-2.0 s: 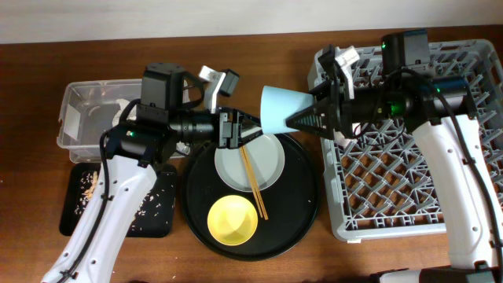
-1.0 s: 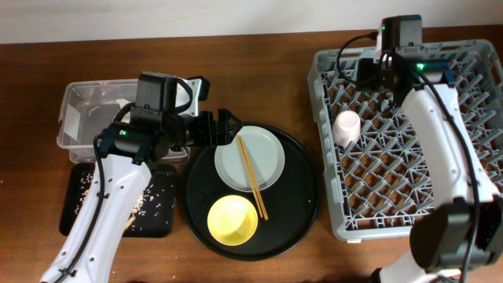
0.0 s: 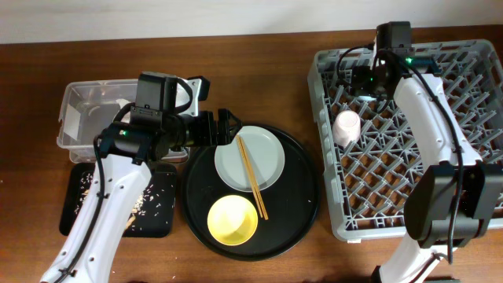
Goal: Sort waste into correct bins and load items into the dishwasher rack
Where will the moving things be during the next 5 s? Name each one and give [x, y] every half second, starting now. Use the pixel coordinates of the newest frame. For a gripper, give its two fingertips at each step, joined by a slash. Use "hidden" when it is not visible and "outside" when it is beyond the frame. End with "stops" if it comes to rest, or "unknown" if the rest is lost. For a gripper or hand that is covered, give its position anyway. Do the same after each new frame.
robot's left gripper: [206, 127]/[240, 124] [206, 127]/[240, 124] [200, 118]/[234, 115] [112, 130]/[143, 109] stops
robot's right gripper: [356, 86]/[384, 88] [339, 92]/[365, 93] [285, 138]/[308, 134] [255, 174]/[264, 169] [249, 175]/[255, 172] [252, 171]/[255, 169] [252, 172]/[255, 171] [248, 174]/[253, 171] [254, 176]/[259, 174] [254, 177]/[260, 175] [256, 170]/[257, 170]

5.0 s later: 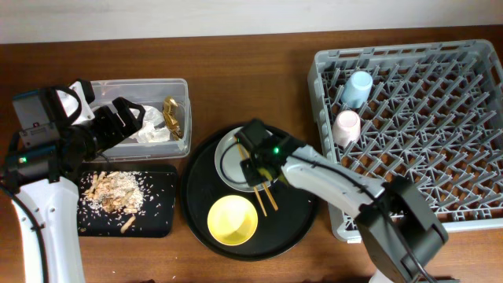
wooden chopstick: [256, 173] [345, 138] [389, 135] [373, 143] [369, 146] stops
wooden chopstick: [250, 177] [249, 176] [249, 176] [249, 176] [249, 176] [249, 176] [250, 176] [251, 176] [299, 148] [373, 133] [388, 139]
robot's right gripper: [256, 170]/[257, 170] [357, 133]/[358, 133] [389, 133]/[390, 133] [348, 131]/[382, 136] [275, 150]/[279, 149] [241, 164]/[248, 161] [243, 175]/[254, 171] [248, 178]/[250, 177] [287, 140]/[288, 140] [380, 128]/[380, 128] [384, 138]/[387, 137]

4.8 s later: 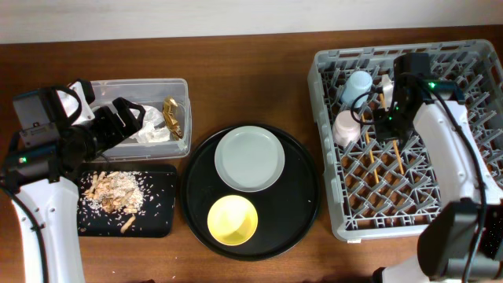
wooden chopstick: [392, 133] [381, 147] stops
yellow bowl: [233, 220] [233, 220] [233, 220] [233, 220] [233, 220] [233, 220] [233, 220] [234, 219] [236, 216] [239, 214] [240, 213]
robot's right gripper: [389, 132]/[390, 132] [380, 139]/[390, 137] [345, 160]/[359, 163] [297, 184]/[310, 183] [216, 236]/[229, 224] [204, 232]/[216, 221] [213, 238]/[224, 229] [215, 237]/[223, 230] [218, 232]/[227, 225] [219, 234]/[227, 227] [222, 229]/[222, 229]

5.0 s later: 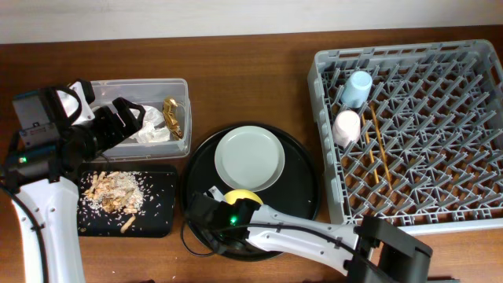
yellow bowl: [240, 213] [285, 174] [335, 154] [368, 150] [379, 156] [384, 167] stops
pale grey plate: [249, 159] [253, 159] [254, 160] [254, 160] [254, 160] [254, 160] [254, 160] [254, 160] [254, 160] [254, 160] [270, 153]
robot's right gripper: [222, 229]/[222, 229] [247, 184]/[247, 184] [345, 155]/[346, 155] [371, 142]/[371, 142] [407, 141]/[409, 144] [424, 143]/[426, 148] [311, 141]/[322, 138] [223, 173]/[235, 162] [222, 181]/[234, 171] [224, 182]/[231, 177] [229, 179]/[229, 179]

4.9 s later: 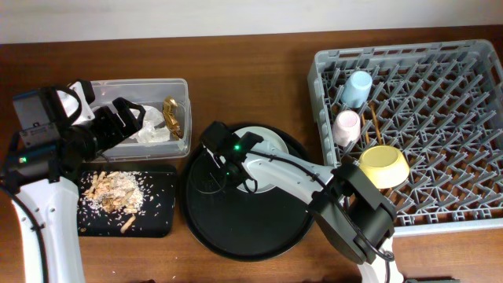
pale grey plate: [255, 160] [331, 126] [394, 99] [398, 93] [406, 90] [412, 92] [413, 95] hidden hidden [413, 95] [413, 95]
robot's right gripper: [228, 180]/[228, 179] [260, 125]/[261, 125] [397, 97]/[397, 97] [402, 93]/[402, 93] [404, 94]/[404, 94] [399, 91]/[416, 90] [347, 99]/[380, 93] [320, 108]/[357, 99] [321, 107]/[359, 98] [380, 142]/[439, 119] [372, 200]/[427, 179]

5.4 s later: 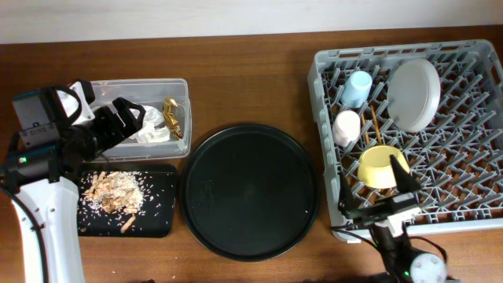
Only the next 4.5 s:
robot's left gripper: [112, 131]/[143, 110] [112, 131]/[143, 110] [112, 131]/[143, 110] [118, 129]/[152, 111] [100, 164]/[148, 155] [112, 170]/[154, 168] [126, 183]/[165, 178] stops
robot's right gripper: [343, 170]/[389, 156] [333, 180]/[373, 168] stops

